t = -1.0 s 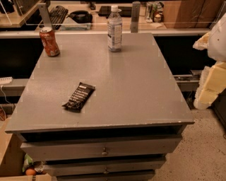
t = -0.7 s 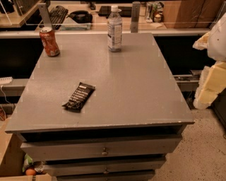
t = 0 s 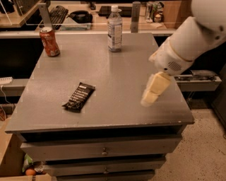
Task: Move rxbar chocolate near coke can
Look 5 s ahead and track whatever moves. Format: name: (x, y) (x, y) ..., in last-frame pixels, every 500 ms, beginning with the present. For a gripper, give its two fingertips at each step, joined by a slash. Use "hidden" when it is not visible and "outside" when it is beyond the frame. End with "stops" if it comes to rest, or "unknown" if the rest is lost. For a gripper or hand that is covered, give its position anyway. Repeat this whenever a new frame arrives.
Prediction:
black rxbar chocolate bar: (79, 97) (79, 97) (79, 97) (79, 97) (79, 97) (79, 97) (79, 97) (79, 97) (78, 97) (79, 95) (83, 86)
robot gripper with yellow fingers: (145, 104)/(150, 59) (119, 99)/(128, 59) (107, 99)/(119, 62) (97, 101)/(111, 66) (82, 105)/(97, 70) (68, 109)/(83, 75) (65, 113)/(81, 81) (69, 113)/(80, 90) (71, 107)/(75, 99) (74, 104)/(76, 99) (78, 95)/(80, 90)

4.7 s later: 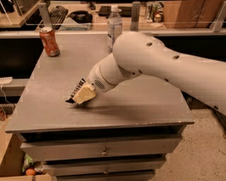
black rxbar chocolate bar: (81, 92) (84, 83) (83, 77) (80, 73) (77, 66) (72, 59) (66, 53) (68, 51) (69, 48) (70, 54) (70, 54)
robot gripper with yellow fingers: (76, 101)/(78, 96) (79, 92)/(81, 87) (79, 87)/(81, 81) (76, 82)/(78, 76) (73, 74)/(75, 69) (67, 67)/(69, 62) (62, 59)/(64, 55) (63, 57)/(65, 53) (64, 54)/(66, 50) (60, 55)/(71, 44) (58, 57)/(76, 40)

